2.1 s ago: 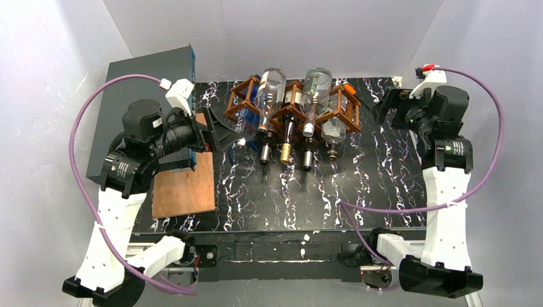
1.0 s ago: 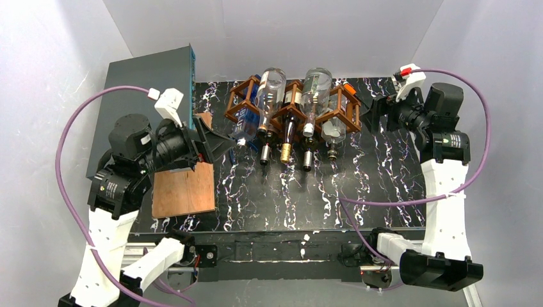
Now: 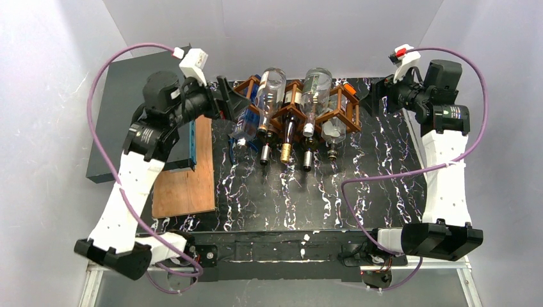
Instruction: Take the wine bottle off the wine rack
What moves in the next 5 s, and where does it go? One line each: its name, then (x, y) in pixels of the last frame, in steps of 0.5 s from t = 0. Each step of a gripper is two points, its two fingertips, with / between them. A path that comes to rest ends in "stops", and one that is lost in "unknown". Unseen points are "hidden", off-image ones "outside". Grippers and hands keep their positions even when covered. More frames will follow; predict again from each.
robot's left gripper: (227, 93)/(249, 100) (240, 100)/(262, 104) (246, 114)/(269, 119) (252, 121)/(274, 126) (255, 121)/(272, 124) (257, 117)/(270, 118) (259, 118)/(271, 119) (259, 120)/(271, 121) (261, 120)/(271, 121) (261, 119)/(269, 120) (257, 116)/(264, 118)
robot's right gripper: (360, 101)/(384, 91) (359, 99)/(382, 91) (358, 117)/(380, 107) (351, 122)/(372, 112) (348, 121)/(368, 112) stops

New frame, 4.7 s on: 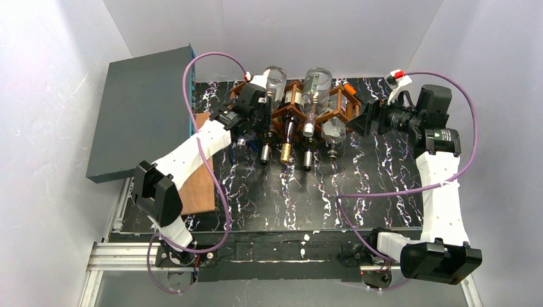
robot's left gripper: (261, 119)/(269, 120) (257, 116)/(264, 118) (255, 117)/(262, 119) (255, 120)/(263, 122) (258, 122)/(265, 123) (259, 123)/(266, 123) (260, 123)/(266, 123) (260, 124)/(266, 123) (260, 125)/(268, 123) (249, 128)/(267, 124) (235, 119)/(258, 118)
robot's right gripper: (347, 122)/(366, 115) (347, 123)/(366, 116) (341, 130)/(358, 118) (328, 126)/(343, 109) (310, 131)/(322, 112) (301, 139)/(303, 112) (284, 127)/(277, 100) (266, 121)/(258, 94) (265, 119)/(258, 95) (263, 117)/(257, 92) (261, 114)/(257, 88)

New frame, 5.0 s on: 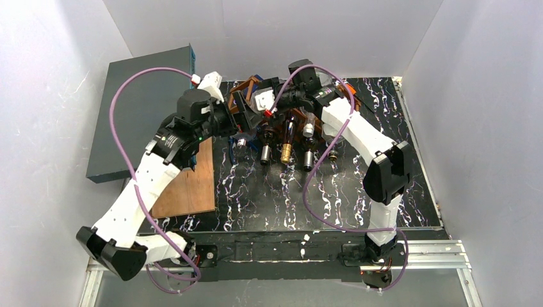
clear glass bottle with dark cap: (265, 102) (264, 100) (263, 98) (263, 97) (262, 95) (263, 92) (268, 92) stops
robot's left gripper: (237, 120)/(260, 117) (232, 116)/(255, 121) (232, 100)/(252, 100) (234, 92)/(251, 90) (240, 86)/(247, 85) (243, 71)/(249, 71) (249, 57)/(257, 58) (254, 53)/(261, 55) (260, 47)/(267, 49) (262, 35)/(269, 38) (265, 46)/(272, 50)
robot's right gripper: (262, 115)/(257, 90) (258, 111)/(256, 85) (257, 108)/(257, 82) (255, 106)/(256, 80) (255, 103)/(257, 77) (255, 96)/(260, 70) (277, 70)/(288, 45) (284, 81)/(295, 55) (298, 102)/(310, 79) (307, 112)/(319, 92) (319, 114)/(332, 93)

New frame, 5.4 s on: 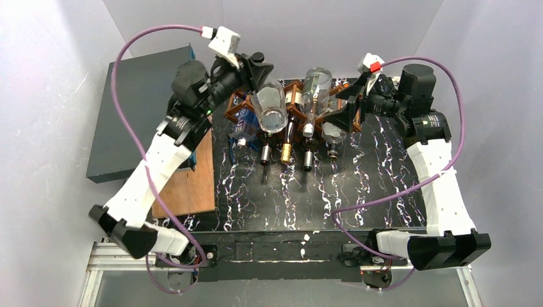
clear glass bottle with dark cap: (268, 102) (262, 157) (278, 174) (294, 189) (302, 197) (301, 197) (301, 197) (301, 197) (301, 196) (301, 196) (310, 195)
robot's left gripper: (261, 56)/(268, 60) (265, 115)/(269, 122) (301, 175)/(304, 183) (314, 174)/(318, 180) (310, 174)/(316, 184) (296, 165)/(314, 189) (263, 166)/(283, 189) (240, 172)/(262, 190) (238, 175)/(261, 191) (245, 179)/(268, 195) (247, 180)/(269, 196)
robot's right gripper: (324, 116)/(336, 95) (339, 125)/(353, 106) (346, 133)/(361, 115) (345, 136)/(361, 118) (346, 140)/(361, 121) (346, 149)/(360, 129) (348, 165)/(360, 142) (344, 182)/(349, 157) (323, 195)/(317, 168) (303, 193)/(295, 173) (300, 188)/(296, 178)

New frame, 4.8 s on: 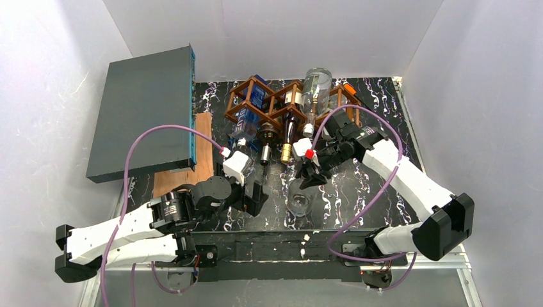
clear glass bottle with dark cap: (301, 195) (329, 195) (342, 189) (362, 183) (377, 172) (389, 152) (381, 130) (377, 116) (376, 112) stops
robot's left gripper: (247, 180)/(269, 196) (244, 181)/(266, 196) (244, 182)/(266, 197) (243, 181)/(265, 197) (242, 182)/(264, 197) (243, 181)/(265, 197) (245, 181)/(267, 197) (246, 181)/(268, 197) (252, 177)/(274, 192) (259, 167)/(280, 180) (263, 169)/(282, 183)
robot's right gripper: (300, 188)/(296, 178) (327, 187)/(325, 177) (343, 179)/(344, 170) (363, 169)/(366, 160) (381, 156)/(385, 149) (393, 132)/(400, 127) (383, 105)/(391, 102) (378, 90)/(386, 88) (374, 90)/(391, 85) (382, 92)/(407, 86) (377, 121)/(403, 113)

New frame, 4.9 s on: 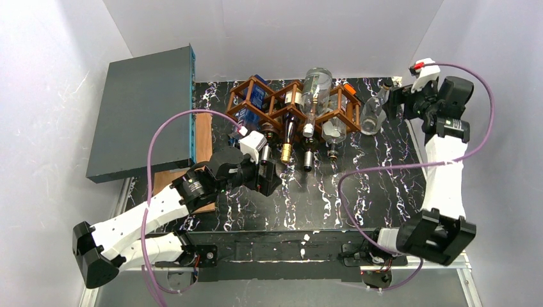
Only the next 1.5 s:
robot's right gripper: (384, 105)/(410, 98) (369, 135)/(392, 126) (359, 146)/(379, 135) (357, 150)/(375, 139)

